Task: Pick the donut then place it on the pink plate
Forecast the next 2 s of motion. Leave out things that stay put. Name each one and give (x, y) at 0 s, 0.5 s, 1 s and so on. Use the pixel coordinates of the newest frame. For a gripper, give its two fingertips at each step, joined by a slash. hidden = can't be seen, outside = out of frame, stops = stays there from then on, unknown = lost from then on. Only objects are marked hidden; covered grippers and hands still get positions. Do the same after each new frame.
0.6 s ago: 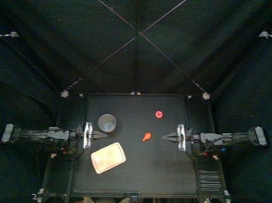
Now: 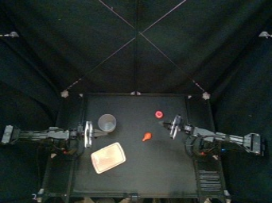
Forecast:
right gripper: (159, 122)/(159, 122) (158, 120)/(163, 111) (157, 117)/(163, 110) (156, 115)/(162, 109) (158, 116)/(162, 111)

